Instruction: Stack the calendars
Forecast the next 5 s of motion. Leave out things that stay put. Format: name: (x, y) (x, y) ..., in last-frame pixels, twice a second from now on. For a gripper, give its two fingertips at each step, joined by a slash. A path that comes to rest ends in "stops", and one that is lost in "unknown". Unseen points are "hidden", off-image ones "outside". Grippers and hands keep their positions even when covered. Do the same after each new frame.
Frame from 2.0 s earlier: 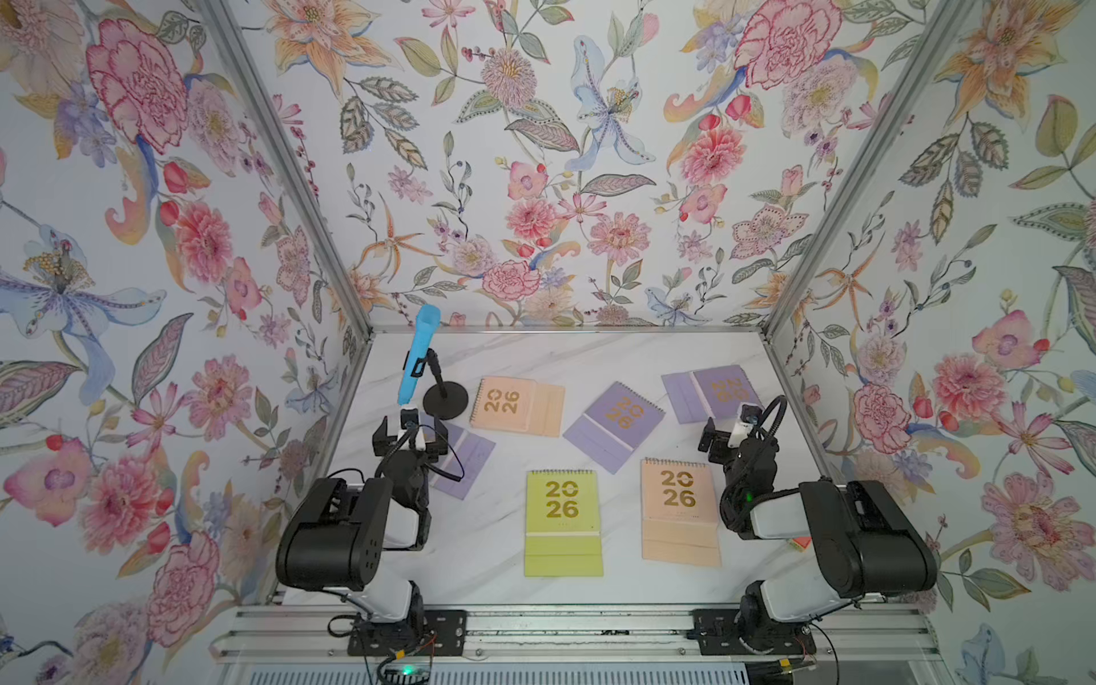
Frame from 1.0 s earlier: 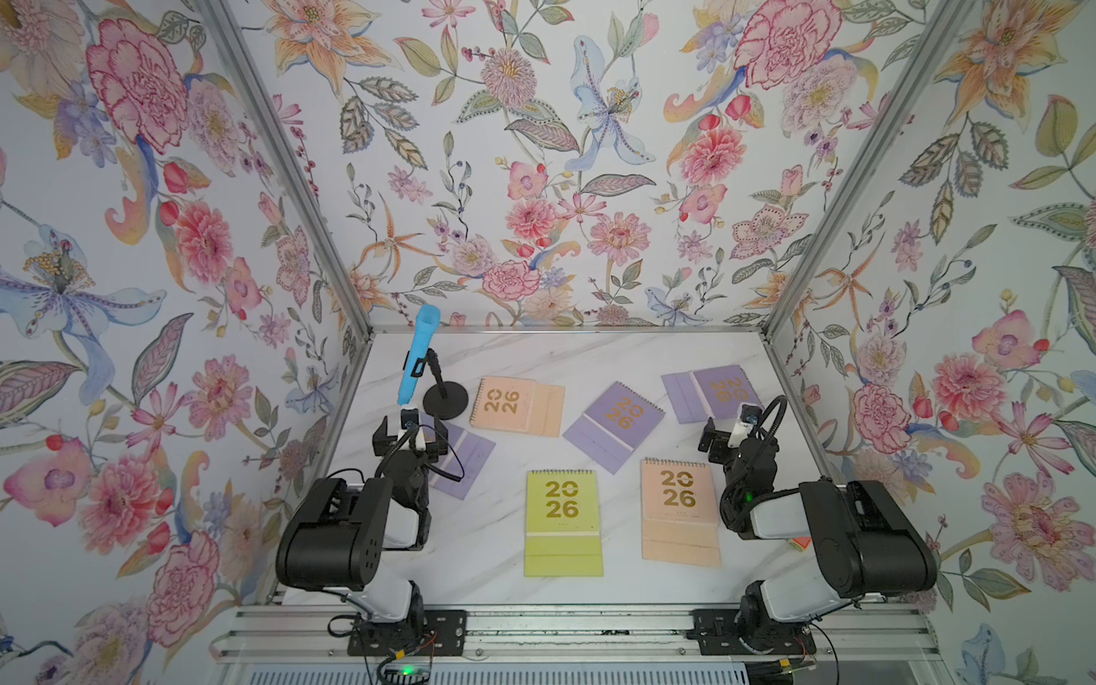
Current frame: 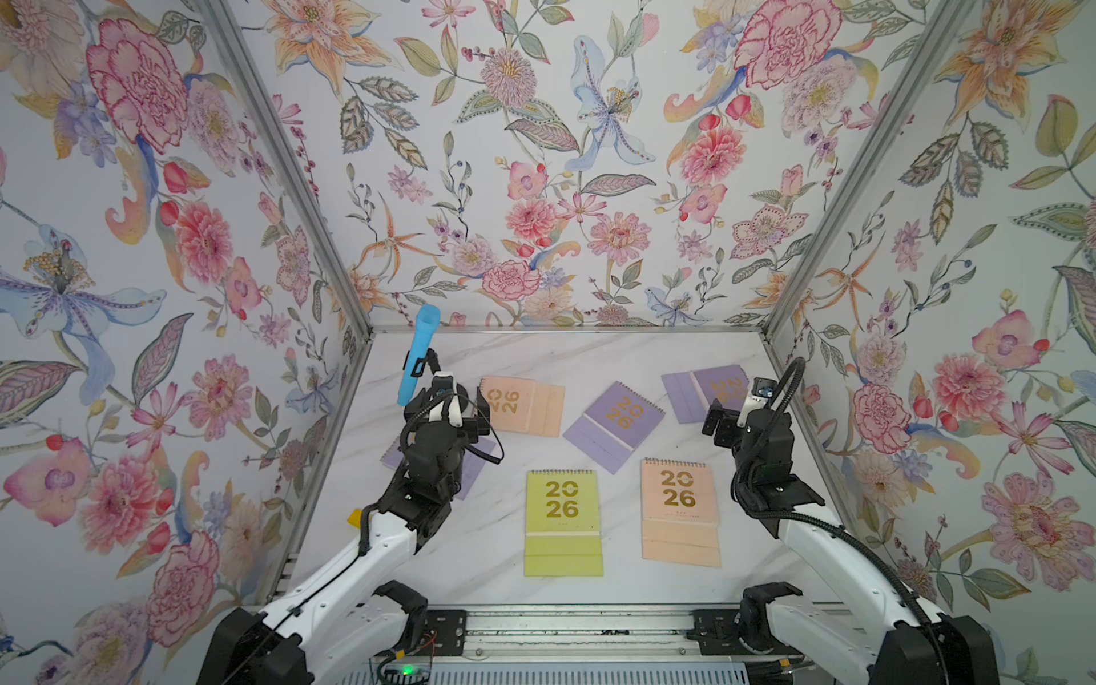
peach 2026 calendar: (680, 510) (680, 510) (680, 510) (680, 510) (680, 510) (680, 510) (677, 495) (674, 487) (669, 486) (656, 486) (617, 497)
robot's left gripper: (427, 390)/(478, 390) (507, 400)/(554, 402) (576, 447)/(603, 449) (616, 474)/(627, 475) (625, 486)/(629, 486) (635, 490)/(636, 490) (635, 486)/(636, 486) (634, 484)/(635, 484) (632, 481)/(632, 481) (606, 443)/(608, 443) (519, 464)/(520, 463)
robot's right gripper: (716, 402)/(765, 411) (707, 464)/(749, 483) (696, 476)/(734, 498) (692, 485)/(730, 508) (686, 490)/(723, 513) (681, 487)/(716, 509) (679, 468)/(707, 490) (690, 453)/(699, 461) (687, 466)/(690, 468) (675, 462)/(678, 463) (628, 478)/(631, 479)

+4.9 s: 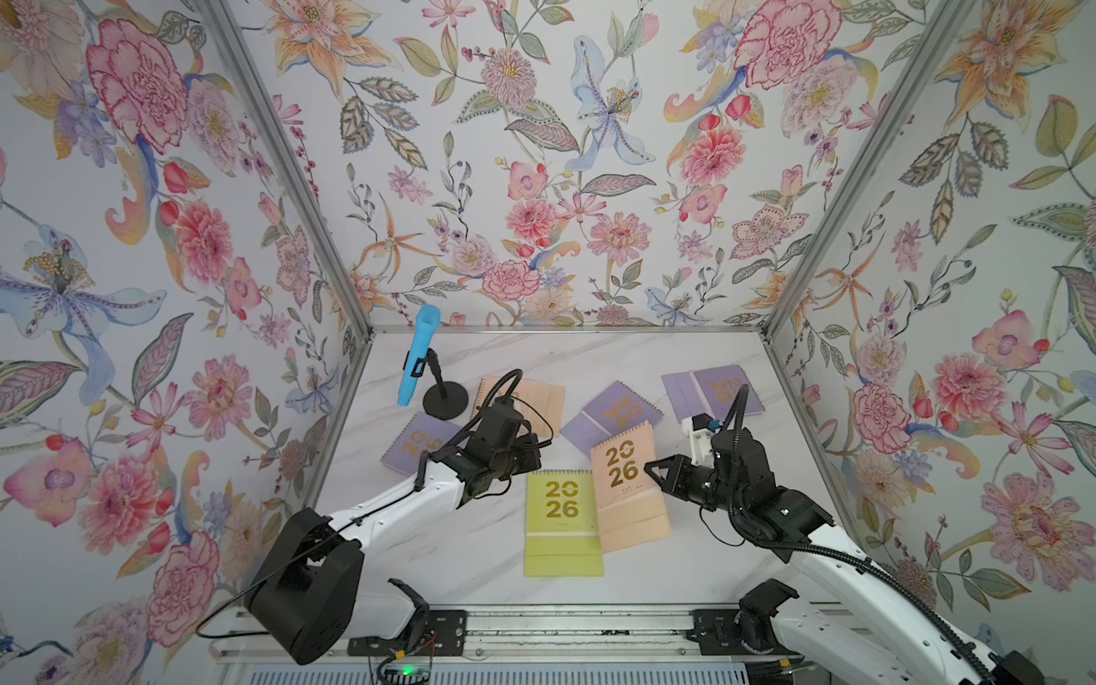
peach 2026 calendar: (630, 488) (581, 521) (567, 512) (563, 514) stops
robot's left gripper: (537, 451)/(538, 451) (510, 493)/(511, 493) (516, 496)/(517, 495) (518, 498)/(520, 497) (523, 500)/(524, 500) (523, 500)/(524, 500) (522, 500)/(523, 500) (520, 484)/(521, 484) (546, 429)/(547, 429) (572, 395)/(573, 395) (581, 399)/(582, 399)
robot's right gripper: (646, 467)/(648, 468) (599, 500)/(602, 501) (590, 493)/(592, 494) (583, 496)/(585, 497) (584, 496)/(589, 501) (586, 503)/(597, 510) (579, 499)/(599, 508) (603, 475)/(630, 491) (642, 446)/(665, 469) (637, 435)/(658, 459) (630, 423)/(646, 449)

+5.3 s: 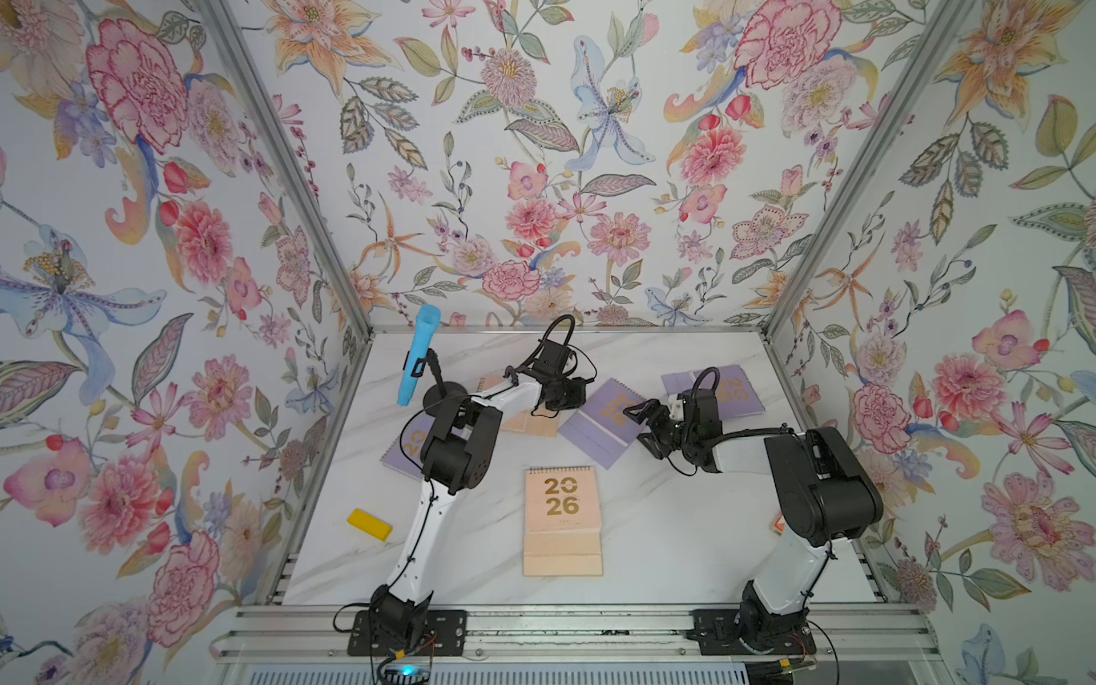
purple 2026 calendar: (606, 423) (602, 412) (600, 404) (601, 400) (606, 406) (618, 424) (603, 468) (580, 498) (565, 512) stops
robot's left gripper: (584, 400)/(585, 400) (578, 395)/(579, 395) (575, 393)/(576, 393) (577, 396)/(578, 396) (574, 387)/(575, 387) (553, 411)/(554, 411) (529, 452)/(530, 452) (516, 485)/(517, 485) stops
robot's right gripper: (624, 411)/(637, 435) (627, 400)/(632, 414) (622, 387)/(627, 396) (616, 397)/(618, 400) (630, 394)/(632, 396) (639, 419)/(640, 421) (625, 465)/(627, 466) (594, 499)/(596, 501) (583, 506)/(584, 508) stops

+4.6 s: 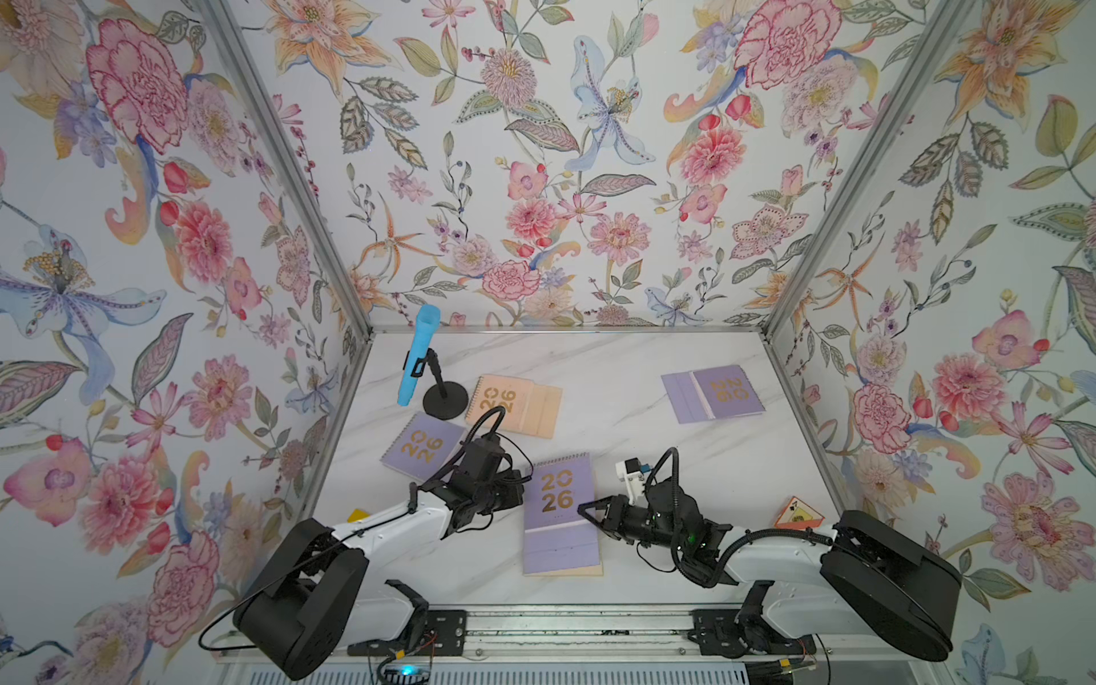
purple 2026 calendar: (712, 394) (712, 394) (712, 394) (712, 394) (712, 394) (712, 394) (712, 394) (710, 394) (696, 397) (666, 415) (641, 431)
robot's left gripper: (523, 489)/(523, 489) (522, 491)/(523, 490) (521, 493)/(522, 493) (519, 482)/(520, 482) (536, 434)/(537, 434) (560, 419)/(561, 419) (571, 411)/(572, 411) stops
robot's right gripper: (579, 509)/(581, 511) (580, 511)/(586, 515) (589, 508)/(599, 515) (620, 482)/(634, 493) (705, 420)/(717, 439) (735, 377)/(749, 397) (737, 358)/(754, 379) (732, 355)/(752, 378) (702, 352)/(723, 373) (654, 360)/(675, 376) (622, 375)/(644, 389)

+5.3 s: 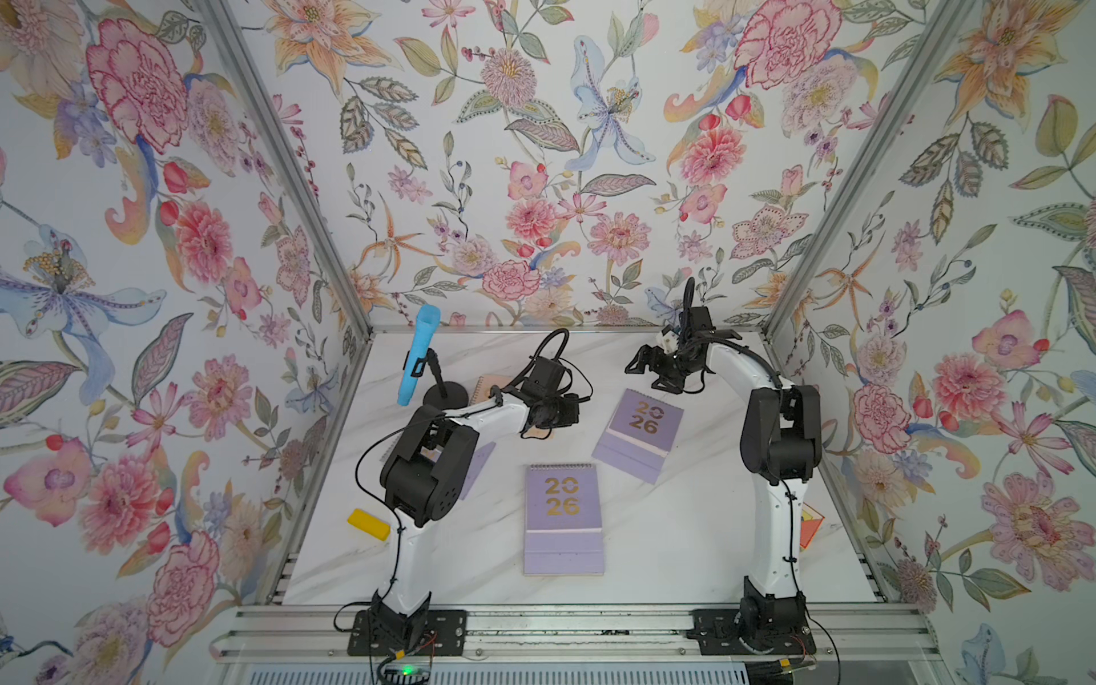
purple 2026 calendar: (639, 435) (639, 435) (639, 435) (641, 434) (644, 432) (644, 426) (649, 425) (622, 450) (596, 474) (575, 496) (565, 507)
robot's left gripper: (576, 415)/(577, 415) (590, 415)/(590, 414) (606, 419)/(607, 418) (611, 422)/(612, 422) (614, 423)/(615, 423) (616, 420)/(617, 420) (613, 403)/(614, 402) (579, 428)/(580, 428) (545, 461)/(545, 461) (527, 478)/(528, 477) (522, 489)/(523, 488)
robot's right gripper: (626, 370)/(652, 385) (664, 401)/(692, 426) (664, 421)/(690, 448) (657, 423)/(678, 451) (653, 417)/(664, 438) (662, 426)/(665, 431) (669, 422)/(672, 425) (645, 433)/(648, 435) (617, 473)/(620, 475) (591, 495)/(593, 496) (587, 509)/(589, 510)

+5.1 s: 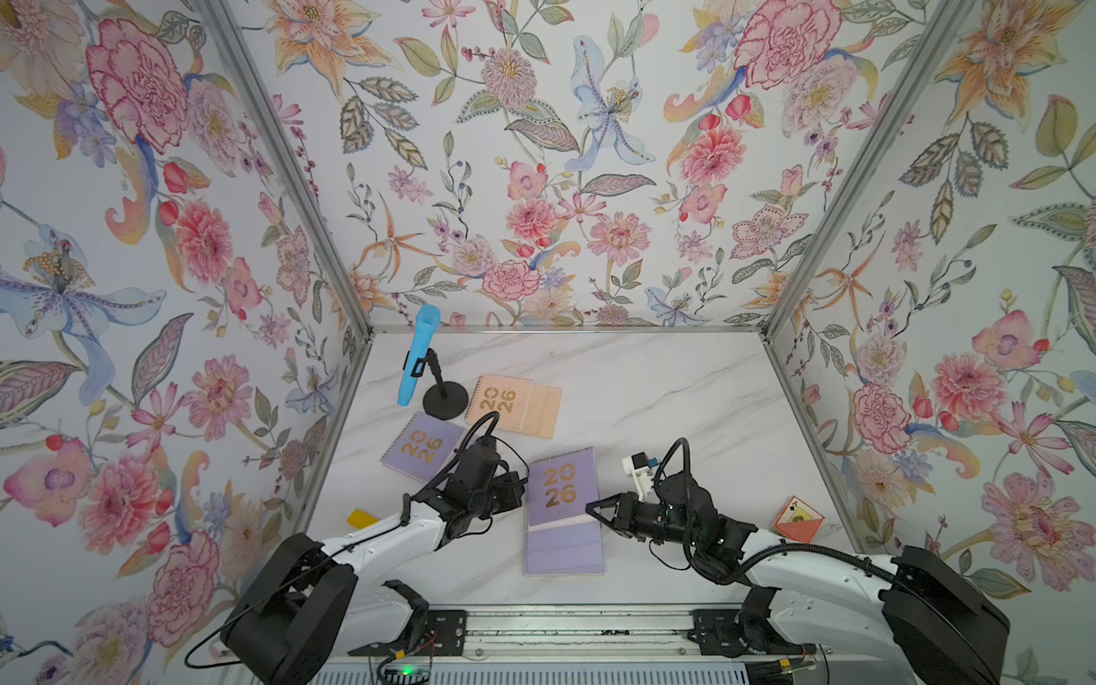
peach 2026 calendar: (514, 406) (514, 406) (514, 406) (514, 406) (514, 406) (514, 406) (515, 405) (526, 400) (537, 394) (545, 396) (550, 399)
robot's left gripper: (522, 488)/(523, 488) (522, 488)/(523, 488) (522, 488)/(523, 488) (521, 490)/(522, 489) (511, 475)/(512, 475) (480, 439)/(481, 438) (472, 426)/(473, 426) (479, 414)/(480, 414) (495, 399)/(496, 398) (513, 395)/(514, 395) (520, 397)/(520, 396)
robot's right gripper: (587, 508)/(589, 509) (585, 507)/(587, 508) (586, 512)/(594, 516) (585, 509)/(602, 516) (604, 479)/(627, 490) (598, 416)/(620, 429) (571, 387)/(592, 401) (559, 370)/(580, 383) (556, 376)/(577, 390) (553, 403)/(577, 414) (572, 397)/(596, 412)

